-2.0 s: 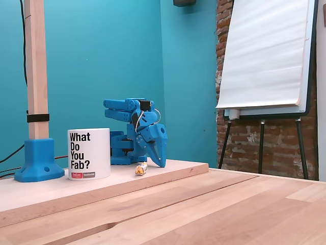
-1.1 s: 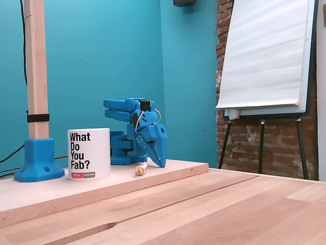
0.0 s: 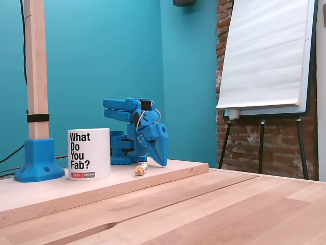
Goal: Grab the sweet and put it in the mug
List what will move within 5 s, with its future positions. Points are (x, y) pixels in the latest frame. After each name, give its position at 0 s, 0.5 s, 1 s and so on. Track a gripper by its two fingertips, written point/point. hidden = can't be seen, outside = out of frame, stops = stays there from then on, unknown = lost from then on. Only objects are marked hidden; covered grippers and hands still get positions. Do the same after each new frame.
blue robot gripper: (166, 165)/(164, 165) (178, 118)/(176, 120) (179, 119)/(180, 118) (174, 129)/(177, 128) (172, 130)/(174, 128) (172, 126)/(175, 124) (171, 133)/(173, 131) (168, 141)/(177, 135) (155, 144)/(169, 131) (146, 146)/(168, 131) (131, 149)/(159, 138)

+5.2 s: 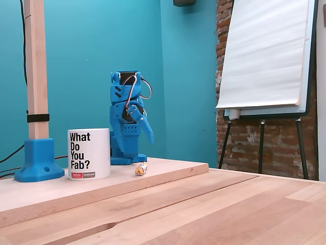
white and orange wrapped sweet: (141, 169) (141, 169) (141, 169) (141, 169) (141, 169) (141, 169) (139, 169) (134, 170) stops
blue robot gripper: (123, 152)/(152, 143) (124, 153)/(153, 144) (123, 156)/(154, 150) (123, 166)/(154, 162) (124, 170)/(154, 166) (124, 172)/(154, 168) (125, 173)/(149, 169) (126, 173)/(138, 169) (128, 172)/(137, 169) (133, 171)/(141, 169) (136, 170)/(157, 168)

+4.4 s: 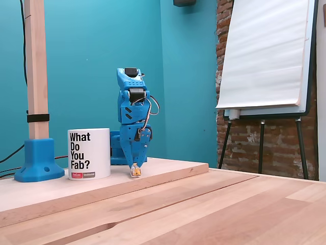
blue robot gripper: (132, 171)/(138, 169) (135, 170)/(154, 168) (139, 169)/(170, 167) (137, 167)/(169, 163) (137, 166)/(168, 159) (142, 165)/(171, 156) (144, 165)/(166, 155) (144, 166)/(162, 158) (140, 168)/(154, 164) (136, 167)/(146, 162) (136, 167)/(147, 161)

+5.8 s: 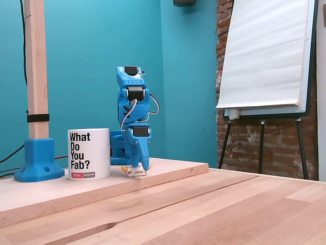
white and orange wrapped sweet: (136, 171) (136, 171) (136, 171) (135, 170) (134, 170) (134, 152) (129, 127) (103, 94) (89, 108) (89, 117) (94, 118)
blue robot gripper: (135, 168)/(146, 169) (135, 168)/(146, 169) (135, 169)/(145, 170) (135, 169)/(142, 172) (135, 169)/(139, 173) (135, 152)/(139, 154) (131, 128)/(134, 128) (105, 99)/(105, 92) (91, 111)/(89, 107) (92, 118)/(89, 117) (96, 118)/(95, 119)

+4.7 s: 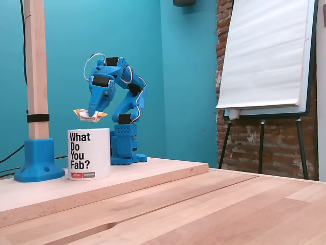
white and orange wrapped sweet: (90, 116) (96, 119) (97, 122) (97, 123) (97, 123) hidden hidden hidden hidden hidden hidden
blue robot gripper: (93, 116)/(91, 116) (97, 119)/(97, 121) (99, 122)/(98, 125) (99, 122)/(99, 126) (99, 122)/(99, 126) (99, 124)/(99, 125) (102, 125)/(101, 121) (113, 116)/(113, 113) (124, 107)/(125, 106) (133, 109)/(134, 107) (153, 128)/(154, 126)

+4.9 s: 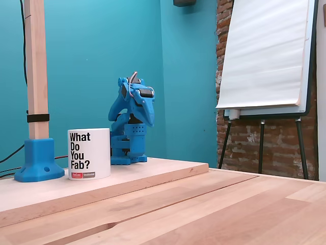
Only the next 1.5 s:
blue robot gripper: (151, 126)/(152, 124) (164, 143)/(166, 142) (169, 150)/(171, 149) (169, 150)/(171, 149)

